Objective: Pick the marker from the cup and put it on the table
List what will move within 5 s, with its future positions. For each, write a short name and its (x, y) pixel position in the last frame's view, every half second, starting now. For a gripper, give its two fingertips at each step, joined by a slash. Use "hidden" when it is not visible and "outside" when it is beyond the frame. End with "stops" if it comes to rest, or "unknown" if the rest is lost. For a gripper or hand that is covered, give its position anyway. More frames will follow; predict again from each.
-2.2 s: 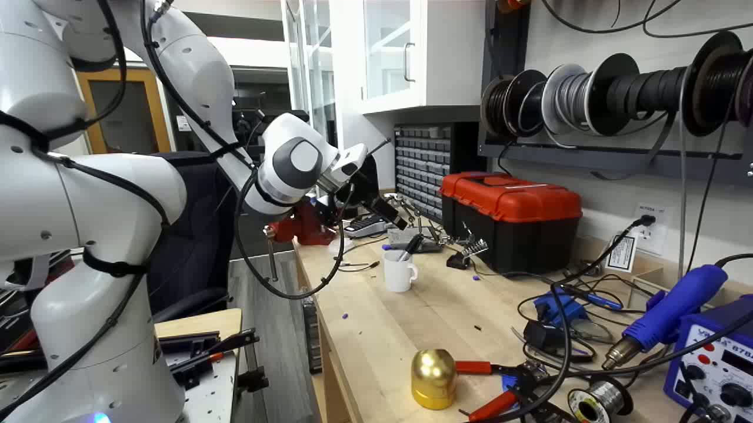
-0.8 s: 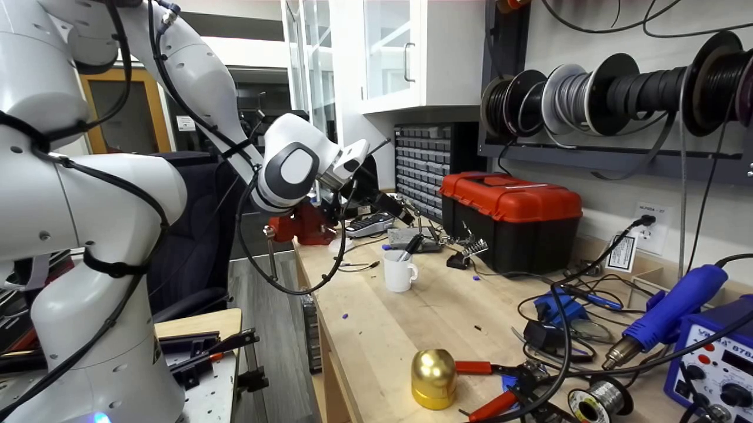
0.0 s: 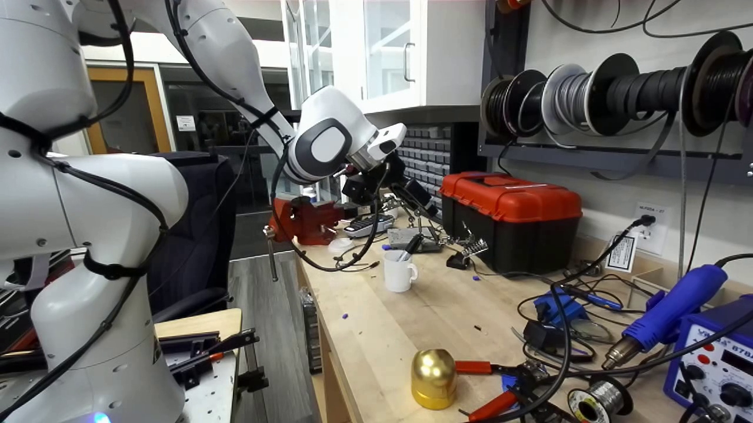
gripper: (433, 213)/(417, 207) (437, 214)/(421, 207) (429, 221)/(414, 212) (418, 225)/(405, 215) (413, 225)/(400, 214) (410, 227)/(398, 216) (410, 228)/(397, 217) (410, 232)/(397, 221) (414, 243)/(399, 231) (421, 248)/(405, 234) (431, 246)/(415, 230)

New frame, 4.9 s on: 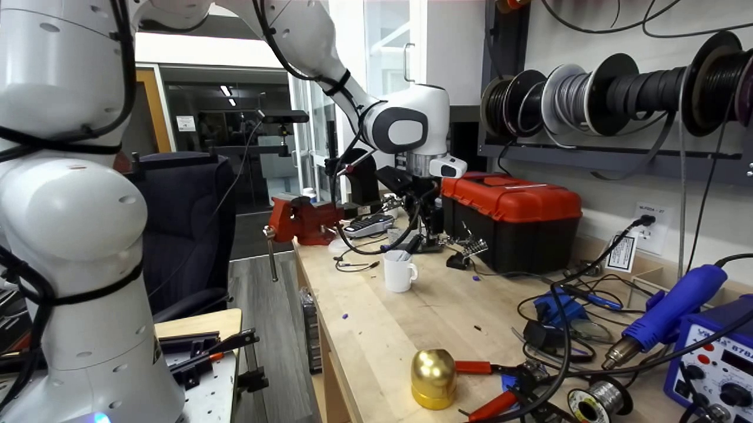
grey marker with black cap: (405, 255) (405, 255) (405, 255) (405, 255) (405, 255) (403, 255) (401, 253) (407, 241) (414, 227) (420, 221) (411, 252)
gripper: (430, 245)/(414, 230) (437, 249)/(418, 234) (432, 245)/(413, 231) (426, 248)/(408, 234) (417, 254)/(404, 243) (411, 254)/(405, 249) (410, 253)/(404, 248) (414, 243)/(408, 238) (421, 218)/(414, 215) (431, 210)/(424, 207) (426, 240)/(420, 236)

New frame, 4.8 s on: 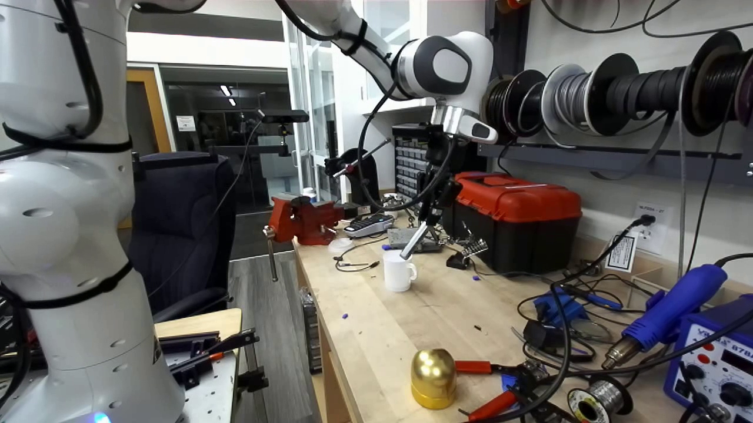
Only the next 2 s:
grey marker with black cap: (419, 235) (399, 277) (392, 305) (398, 314) (402, 318)
gripper: (431, 225)/(425, 221) (410, 270)/(404, 264) (404, 298)/(398, 290) (429, 289)/(413, 273) (435, 275)/(414, 260)

